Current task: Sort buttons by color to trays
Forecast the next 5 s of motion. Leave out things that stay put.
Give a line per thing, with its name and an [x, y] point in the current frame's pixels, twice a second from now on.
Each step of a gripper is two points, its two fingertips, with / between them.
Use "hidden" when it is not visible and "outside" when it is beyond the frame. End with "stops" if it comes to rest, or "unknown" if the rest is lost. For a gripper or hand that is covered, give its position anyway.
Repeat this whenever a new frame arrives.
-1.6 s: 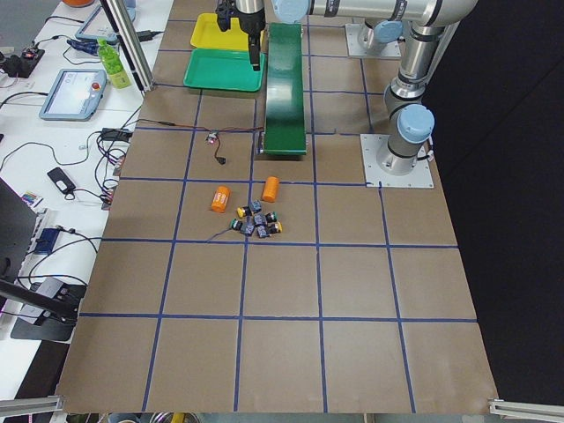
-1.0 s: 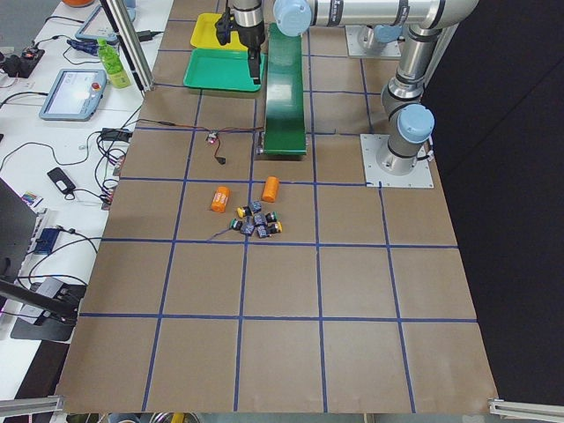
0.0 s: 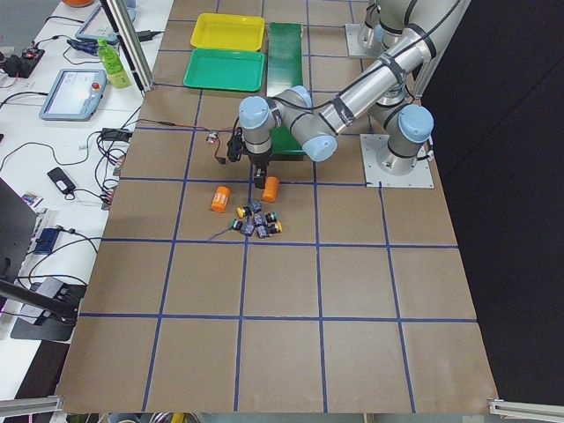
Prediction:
plain orange cylinder: [271, 189] [271, 189] [271, 189] [271, 189] [271, 189] [272, 188] [274, 181] [282, 151] [288, 125] stops
robot's left gripper: [262, 185]/[266, 164] [264, 199]/[267, 178] [264, 200]/[268, 179] [263, 199]/[267, 178] [265, 198]/[269, 177] [267, 200]/[271, 179] [268, 194]/[271, 175] [277, 160]/[277, 140] [287, 133]/[285, 116] [289, 132]/[287, 116] [284, 131]/[282, 114]

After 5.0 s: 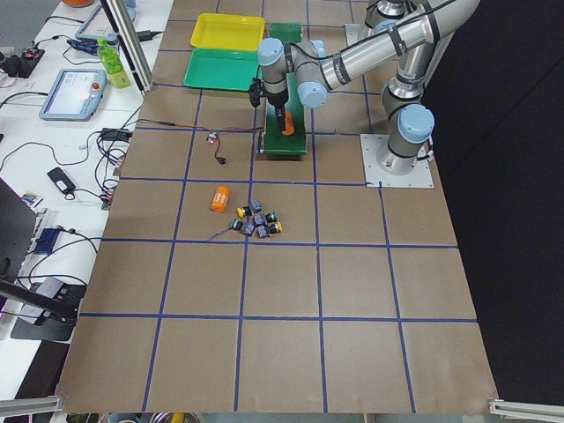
plain orange cylinder: [287, 123] hidden hidden hidden hidden [285, 106] [285, 104] [285, 101] [285, 98] [285, 94] [285, 91]
yellow push button: [249, 209] [249, 209] [249, 209] [249, 209] [249, 209] [249, 209] [249, 209] [249, 209] [250, 209] [251, 208] [253, 196]
robot's left gripper: [284, 131]/[282, 114] [271, 135]/[270, 117] [261, 170]/[262, 149] [249, 193]/[259, 172] [240, 204]/[257, 188] [235, 208]/[254, 195] [239, 215]/[259, 202] [240, 218]/[260, 205] [240, 216]/[260, 203] [244, 216]/[264, 202] [245, 215]/[262, 202]
robot's right gripper: outside outside outside [279, 10]/outside [288, 33]/[290, 22] [290, 36]/[292, 24] [291, 36]/[293, 25] [292, 35]/[289, 25] [288, 31]/[274, 24] [286, 32]/[268, 28] [287, 34]/[268, 31]

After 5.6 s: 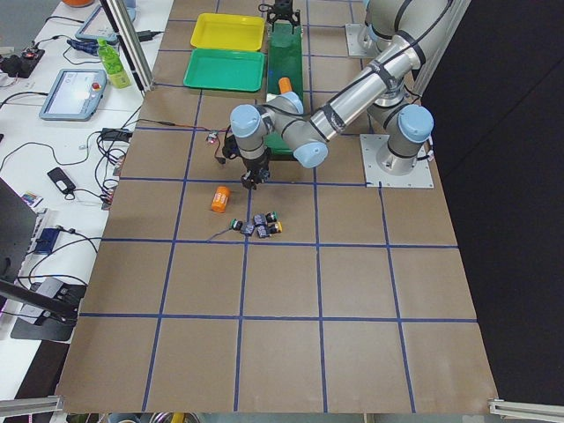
plain orange cylinder: [285, 88] [285, 85] [285, 83] [285, 79] [285, 76] [285, 73] [285, 71] [285, 68] [285, 66] [285, 63] [285, 60]
yellow push button: [256, 177] [269, 149] [279, 129] [281, 123] [283, 120] hidden hidden [284, 106] [284, 104] [284, 101] [284, 98]
robot's left gripper: [255, 187]/[266, 170] [272, 152]/[274, 135] [283, 130]/[281, 115] [287, 126]/[283, 110] [280, 124]/[276, 106] [244, 144]/[243, 124] [213, 178]/[218, 158] [211, 200]/[219, 179] [213, 206]/[221, 185] [215, 207]/[223, 186] [217, 209]/[225, 189]

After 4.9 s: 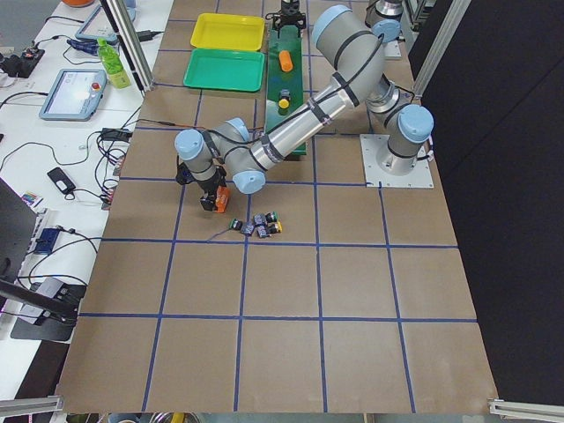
plain orange cylinder: [285, 61] [285, 58] [285, 56] hidden hidden hidden hidden [285, 44] [285, 42] [286, 39] [286, 37]
yellow push button: [284, 99] [284, 95] [284, 93] hidden hidden hidden hidden [284, 79] [284, 76] [285, 74] [285, 71]
orange cylinder with white print: [220, 199] [237, 178] [255, 157] [273, 135] [288, 117] hidden hidden hidden [285, 108] stops
green push button: [242, 226] [242, 226] [242, 226] [242, 226] [242, 226] [242, 226] [242, 226] [242, 226] [242, 226] [242, 220] [242, 209]
robot's left gripper: [216, 209]/[224, 189] [225, 200]/[231, 181] [259, 159]/[261, 140] [286, 125]/[285, 109] [288, 126]/[286, 110] [283, 126]/[281, 109] [266, 151]/[264, 131] [249, 203]/[252, 181] [237, 229]/[244, 207] [238, 236]/[245, 216] [239, 231]/[243, 222]

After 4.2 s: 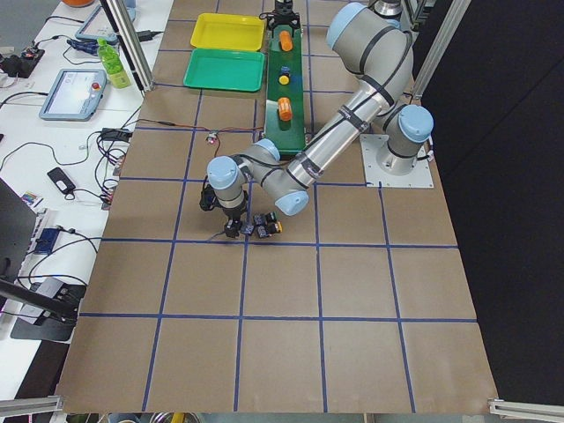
plain orange cylinder: [285, 41] [286, 38] [286, 36] [286, 34] [286, 32] [286, 30] [286, 28] [286, 26] [286, 25] hidden hidden
yellow push button: [285, 75] [285, 72] [285, 70] hidden hidden hidden hidden hidden [285, 55] [285, 53] [285, 50]
orange cylinder with white print: [285, 108] [285, 106] [285, 103] [285, 100] [285, 98] [285, 96] hidden hidden hidden hidden [285, 79]
green push button: [242, 226] [242, 215] [242, 204] [252, 178] [271, 138] [284, 115] [286, 117] [286, 114] [285, 111] [285, 108] [285, 105]
robot's left gripper: [237, 235]/[244, 213] [240, 233]/[245, 221] [237, 224]/[241, 214] [249, 178]/[251, 169] [274, 136]/[274, 127] [284, 120]/[284, 112] [284, 127]/[284, 113] [272, 133]/[270, 115] [267, 177]/[266, 155] [269, 216]/[267, 193] [264, 225]/[264, 202]

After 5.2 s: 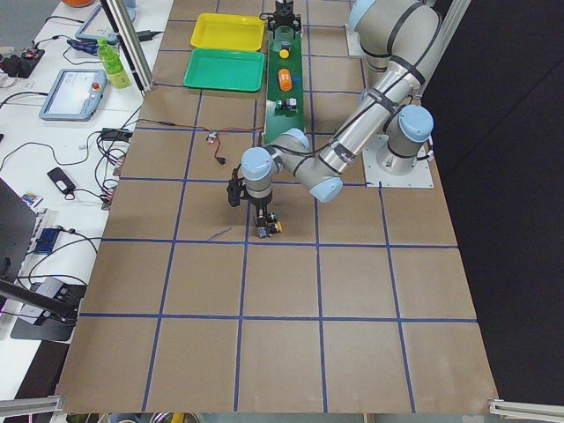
yellow push button: [285, 49] [285, 47] [285, 45] [284, 43] [283, 41] [273, 40] [263, 39] [252, 39] stops
orange cylinder with white print: [285, 79] [285, 76] [285, 74] [285, 71] [285, 68] [285, 66] [285, 64] [285, 62] hidden hidden [285, 54]
green push button: [285, 104] [285, 101] [285, 98] [285, 95] [285, 92] [285, 89] [285, 86] [285, 83] [285, 81] stops
green push button: [265, 219] [265, 219] [265, 219] [265, 217] [265, 214] [270, 182] [275, 146] [280, 111] [282, 115] stops
robot's left gripper: [263, 223]/[262, 200] [263, 223]/[263, 200] [262, 224]/[263, 202] [262, 225]/[262, 203] [264, 224]/[263, 205] [262, 214]/[262, 204] [265, 164]/[266, 154] [279, 117]/[281, 108] [285, 123]/[286, 115] [270, 123]/[273, 106] [264, 154]/[263, 135]
robot's right gripper: [293, 40]/[275, 40] [293, 40]/[275, 40] [293, 41]/[275, 40] [292, 41]/[276, 41] [288, 42]/[279, 42] [276, 37]/[268, 36] [259, 29]/[252, 28] [262, 29]/[246, 27] [267, 28]/[249, 25] [286, 36]/[268, 35] [290, 40]/[272, 39]

